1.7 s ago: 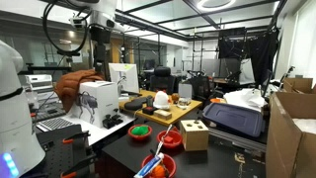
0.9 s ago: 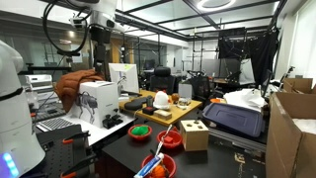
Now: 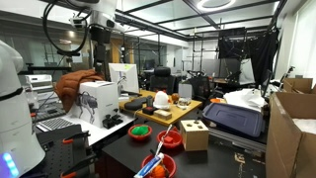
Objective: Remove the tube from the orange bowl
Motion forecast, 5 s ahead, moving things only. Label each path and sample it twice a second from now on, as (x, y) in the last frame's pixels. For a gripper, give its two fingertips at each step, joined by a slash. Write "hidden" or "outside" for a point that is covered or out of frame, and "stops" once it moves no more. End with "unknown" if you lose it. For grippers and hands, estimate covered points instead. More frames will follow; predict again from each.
gripper: (98, 72)/(96, 68) (98, 72)/(96, 68) (98, 72)/(96, 68) (98, 72)/(96, 67) (109, 68)/(106, 66) (132, 79)/(125, 76) (144, 106)/(134, 100) (148, 125)/(137, 117) (152, 145)/(141, 136) (154, 156)/(143, 146) (153, 166)/(142, 156)

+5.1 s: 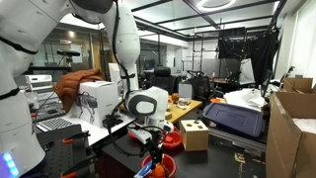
blue and white tube: (150, 166) (150, 166) (149, 166) (149, 166) (147, 164) (141, 150) (144, 131) (146, 124) (143, 126) (139, 129) (134, 132)
gripper: (153, 168)/(142, 157) (153, 170)/(142, 159) (151, 174)/(140, 162) (147, 176)/(140, 169) (143, 172)/(141, 170) (135, 157)/(133, 156) (140, 134)/(138, 133) (141, 128)/(140, 127) (136, 130)/(135, 129) (133, 132)/(132, 131) (125, 135)/(125, 134)

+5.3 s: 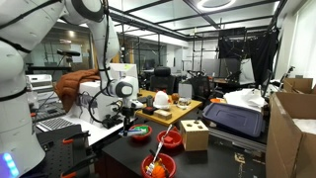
blue and white tube: (132, 133) (139, 139) (141, 144) (133, 145) (124, 144) (123, 146) stops
gripper: (125, 135)/(125, 135) (133, 138)/(133, 137) (134, 148)/(135, 147) (125, 146)/(126, 145) (117, 144)/(117, 143) (117, 143)/(120, 139) (117, 131)/(119, 127) (124, 114)/(124, 112) (136, 100)/(134, 98) (143, 91)/(137, 90) (149, 78)/(140, 79)

